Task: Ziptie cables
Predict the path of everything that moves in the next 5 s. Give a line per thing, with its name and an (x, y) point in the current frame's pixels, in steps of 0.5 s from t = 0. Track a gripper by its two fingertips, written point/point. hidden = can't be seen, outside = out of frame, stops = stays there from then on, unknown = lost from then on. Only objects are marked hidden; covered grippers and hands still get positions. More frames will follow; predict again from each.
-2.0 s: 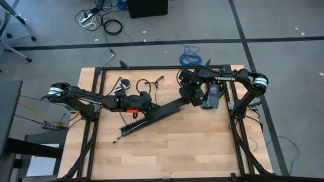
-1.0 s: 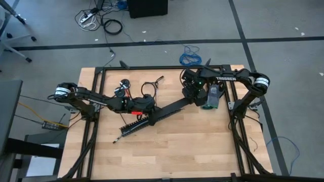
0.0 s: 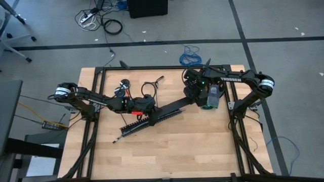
robot's left gripper: (163, 110)/(163, 110) (164, 112)/(164, 112) (166, 113)/(166, 113) stops

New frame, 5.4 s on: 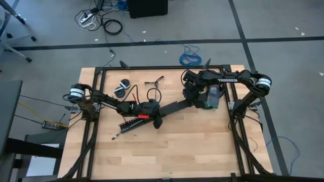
black cable duct cover: (175, 107) (175, 105) (176, 103) (179, 111) (179, 112) (178, 113) (178, 114) (179, 115) (180, 117) (178, 119) (178, 120)
black slotted cable duct: (149, 117) (149, 115) (148, 110) (148, 111) (149, 114) (150, 117) (151, 119) (152, 122) (152, 124) stops
bundle of cables: (147, 119) (147, 117) (146, 111) (146, 112) (147, 115) (147, 118) (148, 121) (149, 124) (150, 126) stops
black zip tie: (121, 112) (121, 110) (121, 104) (121, 104) (121, 108) (120, 112) (120, 115) (120, 119) (121, 122) stops
black zip tie: (156, 98) (155, 97) (156, 94) (156, 94) (156, 96) (156, 98) (155, 100) (154, 102) (153, 104) stops
robot's left gripper: (166, 115)/(166, 115) (168, 112)/(168, 112) (158, 90)/(158, 90) (158, 97)/(158, 97) (155, 99)/(155, 99) (153, 104)/(153, 104) (152, 113)/(152, 113) (154, 116)/(154, 116) (154, 118)/(154, 118) (159, 117)/(159, 117) (162, 110)/(162, 110)
robot's right gripper: (189, 106)/(185, 101) (188, 104)/(186, 98) (189, 100)/(187, 94) (187, 98)/(186, 94) (184, 101)/(183, 97) (183, 99)/(182, 95) (187, 104)/(186, 101) (198, 103)/(197, 100) (195, 103)/(193, 100) (195, 108)/(195, 108) (196, 109)/(196, 108)

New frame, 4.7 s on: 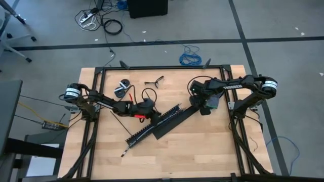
black cable duct cover: (178, 120) (178, 120) (178, 121) (179, 121) (181, 118) (183, 117) (184, 119) (182, 120) (179, 121) (178, 112) (179, 97)
robot's left gripper: (161, 114)/(161, 114) (162, 110)/(162, 110) (162, 109)/(162, 109) (162, 109)/(162, 109) (165, 100)/(165, 100) (164, 82)/(164, 82) (162, 75)/(162, 75) (162, 76)/(162, 76) (163, 79)/(163, 79) (163, 80)/(163, 80) (161, 75)/(161, 75)
robot's right gripper: (196, 110)/(196, 110) (195, 107)/(194, 105) (193, 111)/(190, 107) (196, 111)/(196, 111) (195, 104)/(195, 104) (195, 97)/(195, 97) (196, 91)/(196, 91) (199, 103)/(197, 100) (197, 114)/(193, 110) (196, 116)/(196, 116) (204, 109)/(204, 109)

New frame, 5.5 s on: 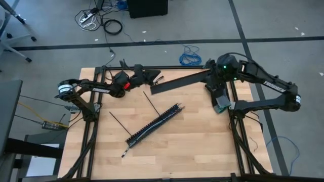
black cable duct cover: (180, 82) (198, 90) (198, 92) (198, 92) (198, 92) (199, 96) (201, 88) (203, 74) (199, 70) (195, 72) (194, 83)
robot's left gripper: (160, 71)/(160, 71) (161, 73)/(160, 72) (163, 77)/(163, 76) (164, 79)/(164, 79) (164, 79)/(164, 80) (164, 80)/(164, 81) (163, 76)/(162, 77) (161, 77)/(158, 78) (167, 73)/(166, 74) (166, 59)/(165, 59) (162, 60)/(162, 60)
robot's right gripper: (200, 82)/(200, 82) (203, 78)/(203, 78) (200, 83)/(200, 82) (196, 88)/(197, 83) (198, 91)/(201, 87) (202, 102)/(202, 102) (199, 92)/(199, 92) (210, 77)/(210, 76) (210, 70)/(210, 70) (212, 73)/(212, 73) (196, 83)/(196, 83)

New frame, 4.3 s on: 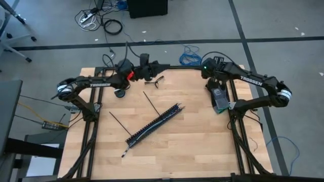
black cable duct cover: (195, 67) (195, 80) (192, 86) (190, 78) (190, 78) (190, 78) (190, 78) (187, 77) (176, 80) (162, 84) (161, 92)
robot's left gripper: (170, 65)/(169, 66) (162, 56)/(162, 55) (167, 79)/(167, 76) (166, 92)/(167, 88) (165, 89)/(166, 85) (164, 87)/(165, 84) (171, 86)/(171, 85) (170, 82)/(170, 82) (167, 80)/(167, 80) (150, 91)/(150, 91) (155, 109)/(155, 109)
robot's right gripper: (212, 70)/(212, 70) (203, 78)/(203, 78) (195, 83)/(195, 83) (196, 74)/(196, 74) (194, 74)/(194, 74) (194, 74)/(194, 74) (194, 74)/(194, 74) (187, 80)/(188, 77) (187, 95)/(187, 89) (189, 98)/(187, 92) (186, 97)/(183, 90)

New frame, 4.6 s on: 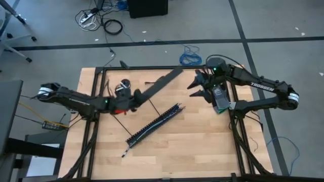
black cable duct cover: (159, 84) (161, 94) (162, 104) (164, 111) (164, 109) (164, 110) (164, 110) (164, 110) (164, 111) (168, 109) (173, 105)
robot's left gripper: (149, 96)/(149, 96) (156, 111)/(156, 111) (159, 117)/(159, 117) (159, 116)/(159, 116) (159, 114)/(159, 114) (160, 116)/(160, 116) stops
robot's right gripper: (189, 96)/(187, 89) (185, 99)/(182, 92) (180, 106)/(175, 98) (168, 107)/(163, 97) (171, 110)/(166, 101) (173, 109)/(168, 100) (174, 108)/(169, 99) stops

